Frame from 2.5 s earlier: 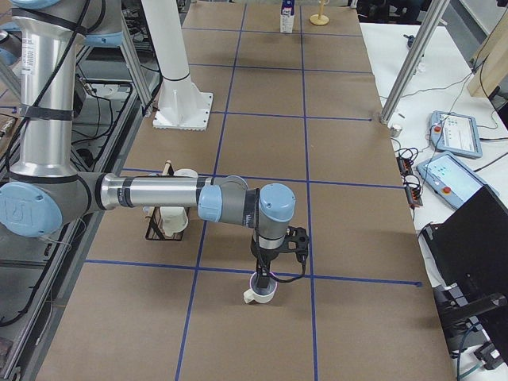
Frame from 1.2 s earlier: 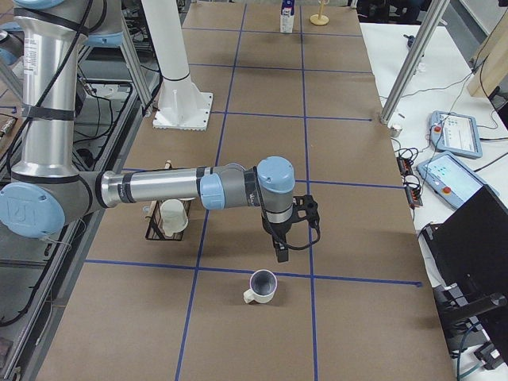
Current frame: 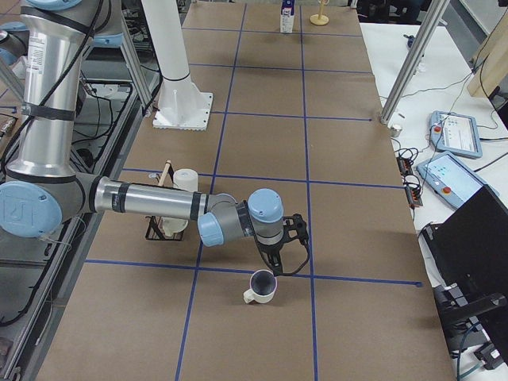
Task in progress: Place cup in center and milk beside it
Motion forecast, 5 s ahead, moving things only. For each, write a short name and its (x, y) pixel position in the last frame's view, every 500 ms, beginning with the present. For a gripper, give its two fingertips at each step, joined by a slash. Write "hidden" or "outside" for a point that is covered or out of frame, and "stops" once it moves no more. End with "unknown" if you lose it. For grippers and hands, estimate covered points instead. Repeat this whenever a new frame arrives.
white mug with dark interior: (261, 288) (261, 288) (274, 267) (289, 244) (301, 199) (301, 139) (283, 114) (271, 106) stops
robot's right gripper: (270, 247)/(277, 272) (259, 257)/(264, 280) (258, 270)/(260, 275) (273, 249)/(274, 249) (305, 185)/(305, 186) (299, 125)/(300, 126) (279, 104)/(279, 104) (271, 98)/(271, 98) (268, 100)/(268, 100) (271, 91)/(272, 98) (299, 81)/(302, 94)

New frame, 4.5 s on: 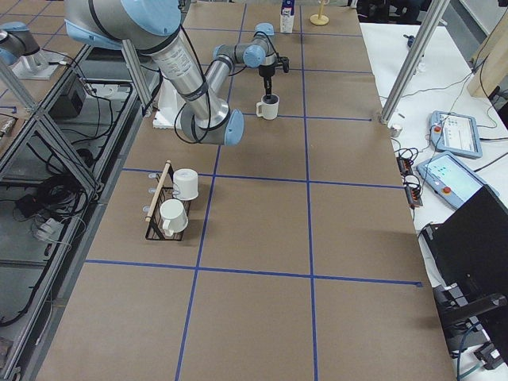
blue and white milk carton: (287, 16) (287, 16) (287, 16) (287, 16) (287, 16) (287, 16) (287, 16) (287, 16) (287, 16) (287, 23) (286, 32)
robot's left gripper: outside outside outside outside outside outside outside/(288, 5) (289, 6)/(287, 11) (288, 10)/(287, 14) (289, 8)/(288, 10) (288, 13)/(288, 14)
robot's right gripper: (272, 90)/(273, 98) (301, 82)/(305, 95) (328, 127)/(339, 142) (306, 207)/(319, 229) (271, 257)/(280, 285) (268, 262)/(276, 290) (268, 261)/(275, 289) (266, 261)/(274, 290) stops

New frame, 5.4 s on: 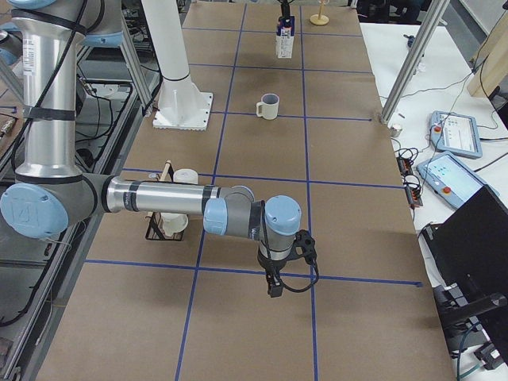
blue and white milk carton: (285, 38) (280, 54) (275, 71) (271, 83) (270, 86) stops
robot's left gripper: (286, 31)/(287, 32) (285, 49)/(286, 52) (278, 68)/(278, 72) (273, 74)/(273, 79) (271, 76)/(271, 81) (270, 71)/(270, 80) (277, 57)/(277, 65) (294, 32)/(291, 40) (300, 2)/(296, 10) outside/(284, 1) outside
robot's right gripper: (265, 264)/(272, 292) (264, 264)/(271, 292) (264, 264)/(271, 292) (264, 264)/(271, 292) (264, 264)/(270, 293) (264, 264)/(270, 293) (263, 265)/(270, 294) (261, 268)/(267, 297) stops

